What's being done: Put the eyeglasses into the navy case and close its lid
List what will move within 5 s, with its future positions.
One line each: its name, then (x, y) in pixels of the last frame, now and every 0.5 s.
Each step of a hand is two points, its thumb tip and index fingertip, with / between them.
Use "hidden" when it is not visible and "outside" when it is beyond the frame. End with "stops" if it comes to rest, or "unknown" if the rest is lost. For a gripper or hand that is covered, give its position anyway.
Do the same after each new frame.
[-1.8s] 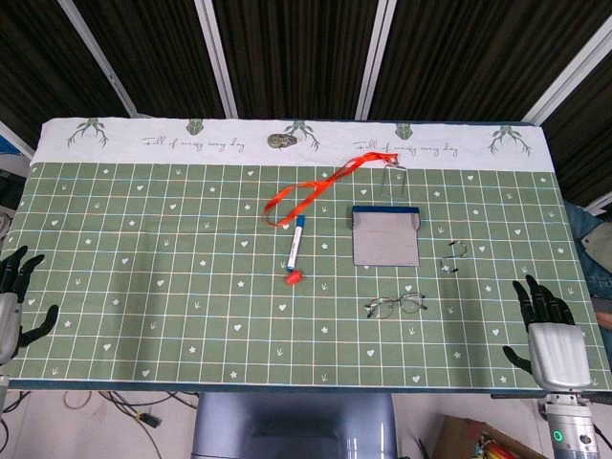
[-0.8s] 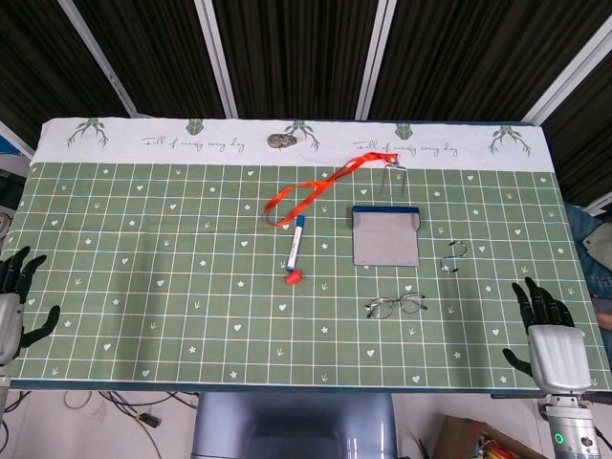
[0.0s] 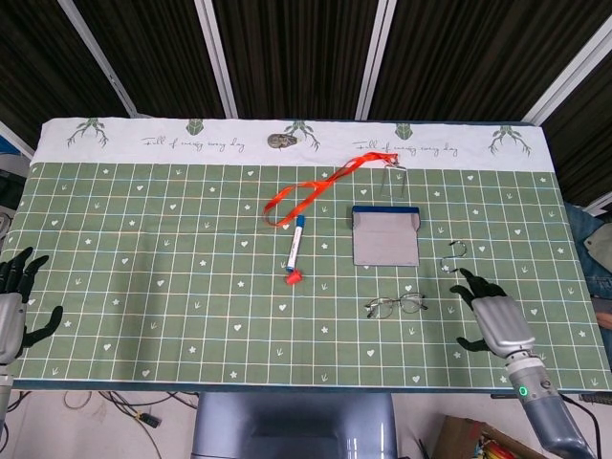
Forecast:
thin-framed eyeglasses: (396, 305) (396, 305) (396, 305) (396, 305) (396, 305) (396, 304) (393, 301) (390, 279) (388, 249) (389, 234) (390, 229)
right robot hand: (457, 339)/(450, 290) (418, 317)/(413, 290) (399, 309)/(397, 290) (395, 304)/(394, 291) (396, 303)/(396, 294) (396, 302)/(397, 296) (392, 298)/(393, 292) (389, 279)/(390, 273) (388, 250)/(389, 244) (389, 234)/(390, 229) (391, 230)/(392, 224)

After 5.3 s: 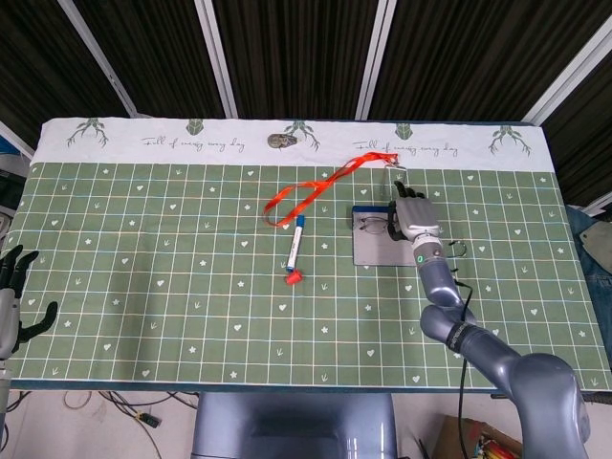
right robot hand: (389, 227)/(390, 221) (388, 230)/(389, 218) (383, 237)/(382, 190) (389, 266)/(383, 221) (399, 269)/(389, 230) (397, 263)/(387, 226) (396, 256)/(387, 221) (401, 249)/(395, 213) (399, 248)/(393, 214) (397, 252)/(390, 217) (392, 252)/(386, 218)

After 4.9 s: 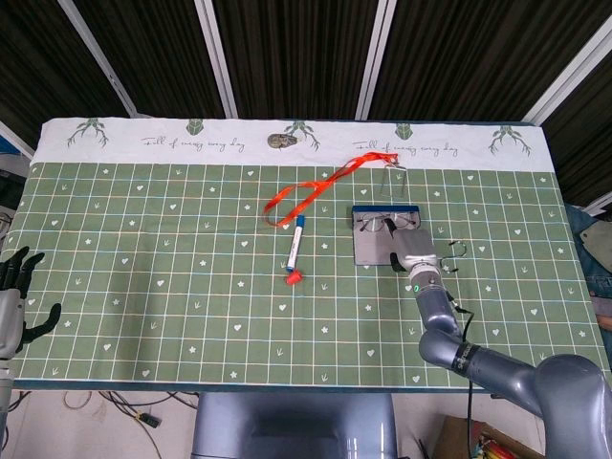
navy glasses case: (386, 234) (386, 234) (387, 233) (387, 233) (387, 233) (387, 233) (387, 233) (387, 232) (387, 227) (388, 220) (388, 219)
right robot hand: (392, 253)/(385, 219) (394, 247)/(387, 213) (392, 247)/(386, 212) (390, 267)/(386, 222) (391, 274)/(386, 235) (388, 270)/(384, 236) (388, 267)/(383, 236) (387, 263)/(382, 236) (386, 254)/(381, 233) (388, 240)/(384, 221) (389, 239)/(387, 229)

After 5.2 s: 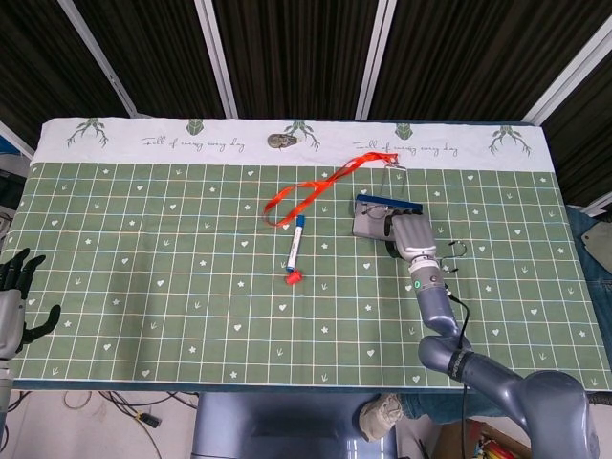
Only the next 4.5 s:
thin-framed eyeglasses: (390, 214) (389, 216) (378, 233) (373, 240) (371, 240) (369, 238) hidden hidden hidden hidden
navy glasses case: (387, 220) (386, 221) (377, 233) (371, 240) (369, 239) (368, 237) (368, 236) stops
right robot hand: (388, 241)/(387, 233) (386, 240)/(386, 235) (380, 251)/(380, 245) (378, 253)/(378, 246) (376, 249)/(376, 240) (375, 243)/(374, 234) (377, 240)/(375, 229) (376, 236)/(373, 224) (376, 231)/(365, 193) (390, 244)/(385, 187)

